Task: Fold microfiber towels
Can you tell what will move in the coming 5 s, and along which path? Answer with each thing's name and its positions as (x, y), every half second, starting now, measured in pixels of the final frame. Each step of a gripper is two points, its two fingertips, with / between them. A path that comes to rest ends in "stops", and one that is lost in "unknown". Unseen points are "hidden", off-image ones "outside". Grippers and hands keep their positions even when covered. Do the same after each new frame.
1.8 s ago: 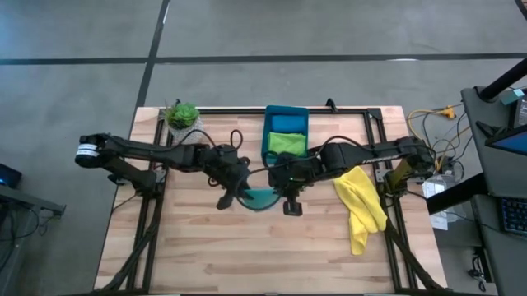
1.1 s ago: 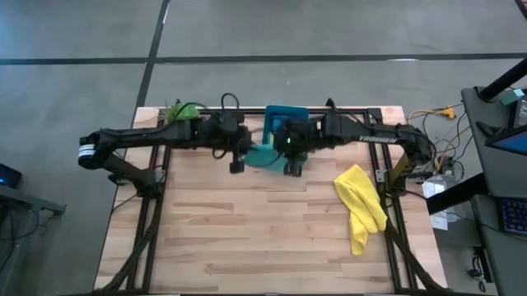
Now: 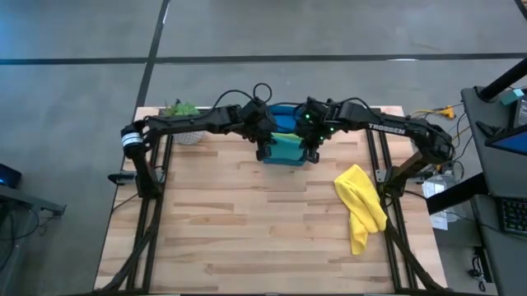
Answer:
robot's left gripper: (275, 140)/(275, 140) (275, 141)/(275, 141) (276, 146)/(276, 146) (273, 140)/(273, 140) (274, 140)/(274, 140) (271, 132)/(273, 135) (268, 121)/(270, 127) (277, 142)/(277, 145) (273, 131)/(273, 132) (270, 147)/(270, 147) (273, 166)/(273, 166)
robot's right gripper: (301, 146)/(301, 146) (302, 145)/(302, 145) (304, 148)/(304, 148) (300, 145)/(300, 145) (301, 140)/(301, 140) (303, 137)/(304, 135) (297, 126)/(299, 121) (298, 133)/(299, 133) (301, 125)/(301, 125) (330, 161)/(330, 161) (345, 178)/(347, 175)

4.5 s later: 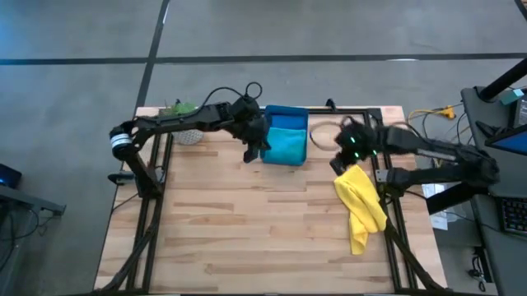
yellow microfiber towel: (361, 206) (361, 206) (361, 206) (357, 214) (350, 218) (345, 220) (345, 220) (345, 220) (344, 222) (320, 222) (301, 222)
robot's left gripper: (270, 147)/(270, 147) (273, 166)/(273, 166) (274, 175)/(274, 175) (275, 176)/(275, 176) (265, 166)/(265, 166) (236, 170)/(236, 170) (223, 187)/(223, 188) (236, 188)/(236, 188) (241, 187)/(241, 187) (249, 190)/(249, 190) (267, 193)/(264, 204)
robot's right gripper: (330, 161)/(330, 161) (345, 178)/(347, 175) (344, 175)/(348, 168) (329, 195)/(335, 191) (285, 215)/(290, 211) (257, 216)/(259, 210) (292, 223)/(296, 218) (309, 232)/(315, 227) (309, 231)/(309, 231) (296, 221)/(296, 221) (290, 203)/(290, 203)

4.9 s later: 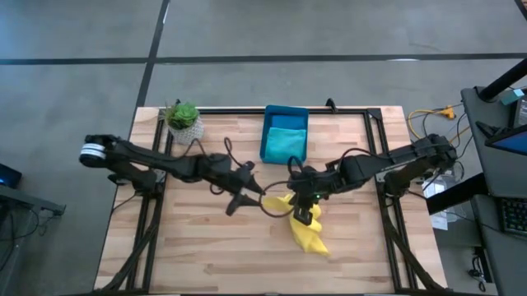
yellow microfiber towel: (301, 222) (301, 222) (292, 216) (280, 209) (275, 206) (275, 206) (275, 206) (276, 206) (273, 195) (278, 148) (277, 137)
robot's left gripper: (265, 195)/(262, 204) (268, 193)/(267, 203) (258, 189)/(258, 189) (255, 174)/(255, 174) (258, 171)/(258, 171) (257, 171)/(257, 171) (257, 171)/(257, 171) (257, 171)/(257, 171) (237, 162)/(237, 162) (229, 120)/(229, 120) (229, 132)/(229, 132)
robot's right gripper: (290, 203)/(290, 203) (290, 203)/(290, 203) (289, 197)/(289, 197) (266, 180)/(270, 171) (262, 180)/(268, 169) (267, 190)/(272, 180) (280, 200)/(283, 193) (291, 203)/(292, 201) (302, 192)/(302, 192) (324, 135)/(324, 135) (325, 133)/(325, 133)

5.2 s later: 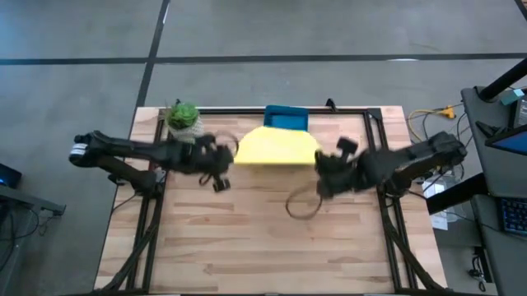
yellow microfiber towel: (277, 147) (278, 186) (280, 206) (291, 201) (321, 171) (330, 164) (306, 169) (299, 174) (298, 180) (297, 181) (294, 177)
robot's left gripper: (229, 160)/(229, 160) (232, 214)/(232, 214) (230, 243)/(230, 243) (216, 192)/(216, 192) (208, 122)/(208, 122) (266, 151)/(266, 152) (287, 174)/(288, 184) (282, 164)/(285, 176) (284, 162)/(284, 174) (283, 170)/(283, 178) (285, 180)/(285, 181)
robot's right gripper: (323, 160)/(323, 160) (318, 215)/(318, 215) (316, 255)/(316, 255) (327, 206)/(327, 206) (339, 131)/(339, 131) (317, 134)/(317, 134) (310, 130)/(310, 130) (311, 142)/(311, 142) (311, 153)/(311, 153) stops

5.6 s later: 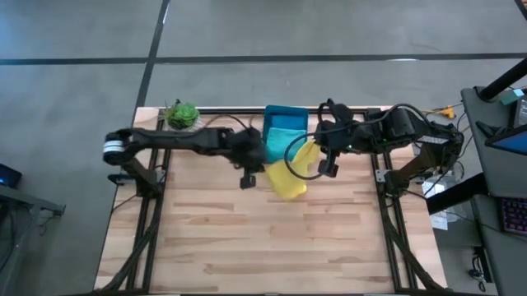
yellow microfiber towel: (291, 172) (280, 137) (277, 122) (283, 145) (282, 180) (280, 206) (280, 218) (276, 190) (275, 164) (279, 162) (282, 189)
robot's left gripper: (265, 171)/(265, 171) (239, 116)/(239, 116) (235, 94)/(235, 94) (241, 162)/(241, 162) (243, 203)/(243, 203) (235, 231)/(235, 231) (230, 239)/(230, 239) (227, 190)/(227, 190) (222, 116)/(222, 116) (220, 160)/(220, 160) (218, 231)/(218, 231)
robot's right gripper: (313, 140)/(313, 140) (317, 109)/(317, 109) (319, 97)/(319, 97) (317, 162)/(317, 162) (317, 213)/(317, 213) (314, 247)/(314, 247) (321, 260)/(321, 260) (328, 202)/(328, 202) (325, 136)/(325, 136) (323, 183)/(323, 183) (314, 248)/(314, 248)

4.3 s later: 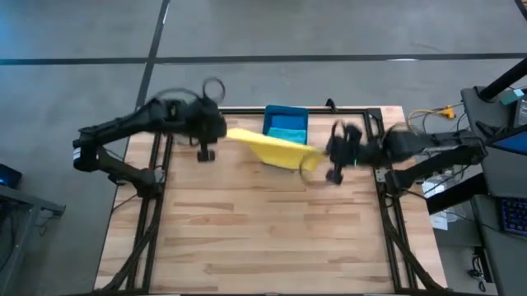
yellow microfiber towel: (278, 151) (281, 178) (283, 205) (285, 216) (285, 221) (283, 227) (279, 227) (275, 224) (270, 220) (265, 218) (265, 218)
robot's left gripper: (222, 133)/(222, 133) (217, 207)/(217, 207) (225, 234)/(225, 234) (242, 230)/(242, 230) (235, 239)/(235, 239) (238, 237)/(238, 237) (262, 196)/(262, 196) (256, 191)/(256, 191) (243, 182)/(243, 182) (211, 228)/(211, 228) (209, 244)/(204, 254)
robot's right gripper: (324, 152)/(324, 152) (319, 223)/(319, 223) (315, 254)/(315, 254) (319, 256)/(319, 256) (322, 263)/(323, 263) (324, 265)/(326, 257) (314, 218)/(316, 216) (314, 211)/(314, 211) (309, 215)/(309, 215) (303, 252)/(303, 252) (309, 268)/(309, 257)

